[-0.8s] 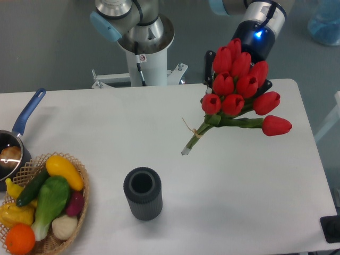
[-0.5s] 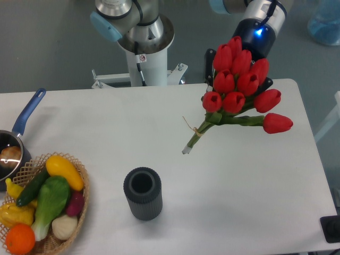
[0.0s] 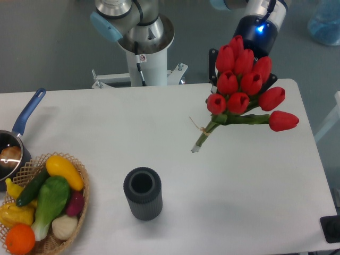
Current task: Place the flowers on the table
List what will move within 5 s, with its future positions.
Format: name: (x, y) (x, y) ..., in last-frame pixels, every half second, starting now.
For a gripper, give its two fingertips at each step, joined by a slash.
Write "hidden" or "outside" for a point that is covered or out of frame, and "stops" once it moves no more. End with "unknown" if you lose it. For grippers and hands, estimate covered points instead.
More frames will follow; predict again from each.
red tulip bouquet: (245, 91) (260, 108) (243, 142) (228, 167) (225, 177) (220, 182) (215, 187) (213, 190) (215, 193) stops
gripper: (230, 115)/(211, 105) (255, 123)/(236, 119) (253, 140)/(236, 139) (239, 158)/(226, 156) (235, 167)/(223, 164) (231, 169)/(219, 165) (225, 174)/(213, 170) (222, 177)/(210, 172) (234, 179)/(208, 170) (244, 167)/(213, 163) (252, 150)/(220, 144)

